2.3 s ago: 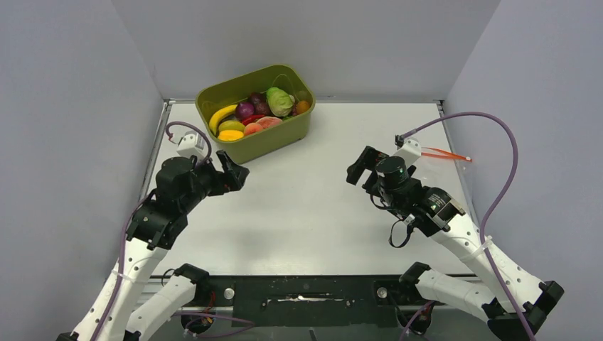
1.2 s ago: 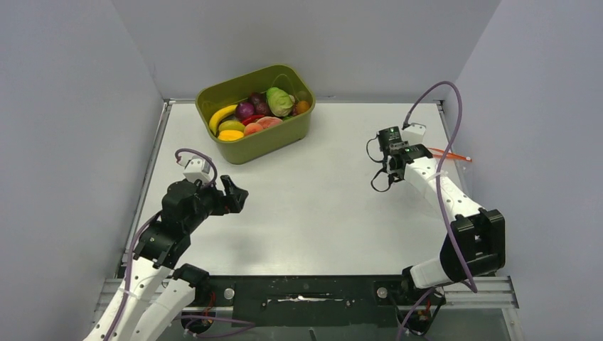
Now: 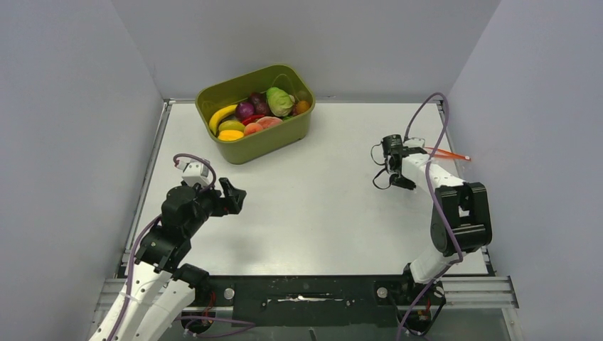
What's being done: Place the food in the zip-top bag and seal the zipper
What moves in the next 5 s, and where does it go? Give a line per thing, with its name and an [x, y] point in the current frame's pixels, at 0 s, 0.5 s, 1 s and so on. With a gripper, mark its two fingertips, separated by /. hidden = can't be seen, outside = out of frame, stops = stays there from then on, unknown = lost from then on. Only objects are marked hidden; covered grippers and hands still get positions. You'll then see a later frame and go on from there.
clear zip-top bag with orange zipper: [438, 181] [411, 180] [374, 181] [328, 195] [303, 214] [302, 215] [301, 216] [298, 212] [294, 203] [288, 196] [275, 188]
robot's left gripper: [220, 191]/[244, 191] [230, 192]/[250, 195] [242, 184]/[260, 198] [248, 181]/[265, 203] [257, 182]/[272, 205] [263, 189]/[274, 214] [269, 206]/[270, 208] [262, 200]/[263, 201] [260, 190]/[261, 191] [255, 181]/[256, 182] [248, 174]/[250, 174]
robot's right gripper: [407, 187]/[411, 188] [397, 179]/[399, 180] [362, 183]/[364, 182] [330, 202]/[331, 201] [312, 226]/[313, 224] [313, 228]/[313, 226] [314, 222]/[314, 220] [323, 194]/[337, 183] [337, 176]/[363, 173] [335, 166]/[360, 171] [330, 154]/[355, 161]

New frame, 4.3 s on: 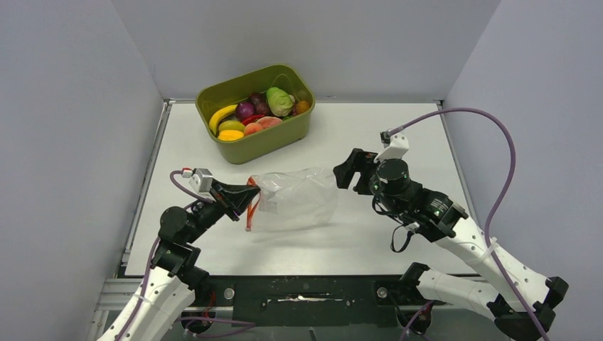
clear zip-top bag with orange zipper: [292, 199] [279, 191] [267, 182] [260, 177] [257, 171] [253, 167] [268, 170] [277, 173] [274, 173] [270, 173] [267, 176]
robot's left gripper: [258, 185]/[259, 186] [250, 173]/[251, 174] [246, 172]/[247, 173] [241, 167]/[242, 166] [236, 160]/[237, 159] [233, 161]/[234, 160] [225, 168]/[237, 166] [245, 171]/[258, 175] [256, 174]/[262, 176] [247, 172]/[248, 173] [253, 174]/[254, 174]
robot's right gripper: [335, 169]/[361, 172] [328, 163]/[351, 168] [336, 150]/[360, 157] [292, 174]/[305, 173] [248, 191]/[260, 188] [249, 187]/[253, 186] [273, 177]/[275, 177] [274, 179]/[276, 179] [270, 180]/[272, 180] [305, 182]/[307, 183] [292, 182]/[302, 184]

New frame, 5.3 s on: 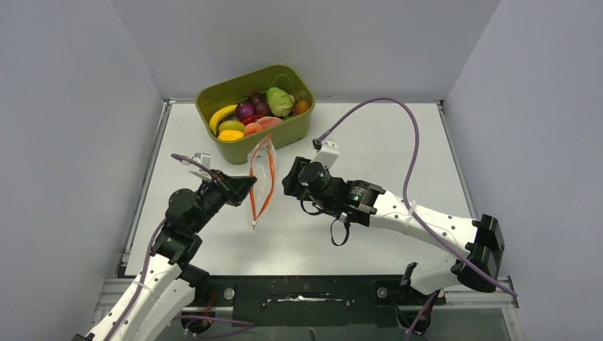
clear zip-top bag with orange zipper: [263, 177] [263, 178] [268, 180] [288, 182] [308, 183] [327, 185] [330, 192] stops
robot's left gripper: [254, 176]/[255, 176] [255, 177]/[256, 177] [255, 177]/[256, 177] [250, 178]/[252, 178] [251, 174]/[260, 176] [236, 138]/[257, 139] [236, 113]/[257, 110] [226, 110]/[244, 107] [232, 115]/[252, 112] [230, 115]/[254, 113] [236, 114]/[255, 112]
robot's right gripper: [284, 181]/[298, 183] [265, 167]/[286, 170] [279, 165]/[288, 165] [295, 169]/[297, 169] [307, 167]/[309, 167] [337, 167]/[339, 167] [341, 172]/[343, 172] [338, 173]/[340, 174] stops

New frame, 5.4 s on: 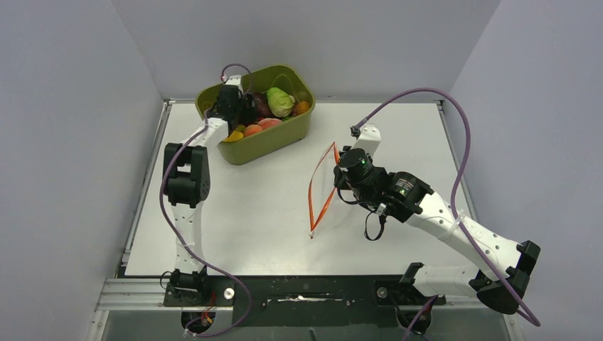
clear zip-top bag with orange zipper: [327, 190] [325, 193] [319, 192] [315, 192] [311, 193] [305, 192] [299, 189] [297, 187] stops
purple onion: hidden [243, 106] [249, 106] [260, 119] [275, 144] [286, 162] [293, 170] [290, 171] [287, 171] [288, 174] [301, 193]
robot's left gripper: [236, 116]/[254, 115] [231, 105]/[250, 104] [232, 104]/[251, 102] [254, 126]/[271, 127] [266, 149]/[278, 152] [284, 170]/[290, 174] [290, 174]/[296, 178] [282, 175]/[293, 178] [277, 177]/[291, 179] stops
robot's right gripper: [336, 169]/[338, 169] [334, 171]/[336, 172] [328, 172]/[330, 172] [323, 172]/[325, 173] [316, 170]/[318, 171] [307, 167]/[309, 168] [302, 165]/[304, 165] [302, 163]/[303, 163] [296, 163]/[298, 164] [297, 164]/[299, 164] [300, 166]/[302, 167]

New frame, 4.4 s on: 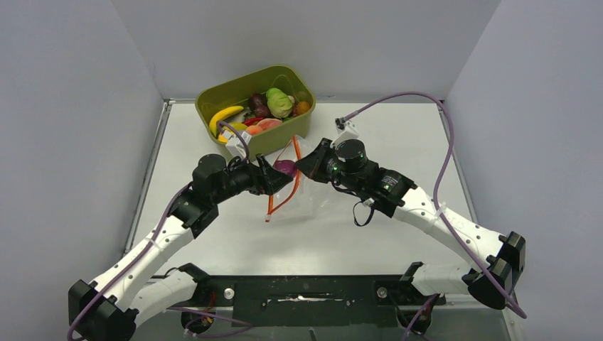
clear zip-top bag with orange zipper: [295, 185] [295, 185] [296, 185] [302, 190] [305, 192] [297, 187] [289, 182] [298, 181] [307, 180] [308, 180] [317, 185]
purple onion: [285, 170] [298, 189] [310, 205] [314, 207] [313, 208] [295, 205] [278, 202] [295, 199] [311, 196] [308, 200] [315, 207]
robot's left gripper: [276, 174]/[292, 177] [275, 175]/[292, 178] [267, 177]/[284, 180] [261, 176]/[278, 179] [276, 177]/[289, 181] [287, 181]/[288, 182] [287, 173]/[288, 174] [283, 172]/[284, 172] [283, 170]/[284, 170] [289, 171]/[290, 171] [286, 172]/[290, 172]
robot's right gripper: [296, 164]/[298, 164] [300, 166]/[302, 167] [302, 168]/[303, 169] [312, 174]/[313, 174] [309, 173]/[311, 173] [310, 172]/[319, 175] [300, 173]/[317, 177] [319, 177]/[321, 177] [332, 173]/[335, 173] stops

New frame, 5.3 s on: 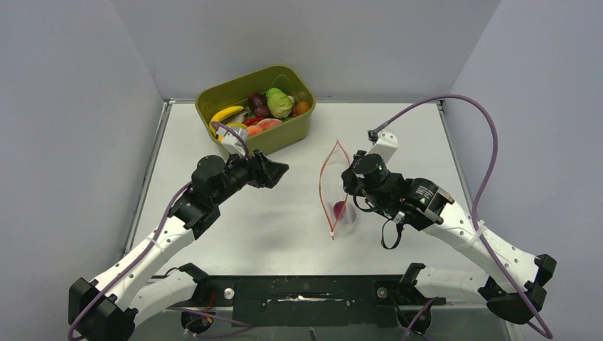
clear zip-top bag with orange zipper: [338, 190] [335, 192] [332, 193] [330, 194] [328, 192] [325, 190] [325, 187] [325, 185] [328, 187] [324, 187] [317, 186]
purple onion: [343, 211] [343, 215] [342, 214] [341, 214] [336, 213] [331, 212] [327, 208] [324, 207] [329, 210] [326, 211] [316, 212]
green cabbage: [280, 102] [280, 102] [280, 103] [281, 104] [281, 104] [281, 104] [281, 105] [281, 105] [281, 102] [272, 98] [269, 121]
robot's left gripper: [271, 161]/[287, 165] [250, 128]/[275, 133] [239, 109]/[261, 110] [260, 95]/[279, 96] [269, 102]/[289, 103] [268, 98]/[290, 100] [268, 100]/[288, 103] [271, 103]/[285, 104] [271, 97]/[285, 98] [261, 92]/[277, 94] [257, 112]/[272, 114]
robot's right gripper: [344, 174]/[346, 175] [336, 176]/[338, 177] [322, 176]/[324, 177] [324, 177]/[326, 177] [325, 176]/[327, 176] [327, 174]/[329, 174] [329, 172]/[332, 172] [333, 171]/[335, 172] [334, 174]/[336, 175] [328, 174]/[330, 175] [322, 173]/[324, 174]

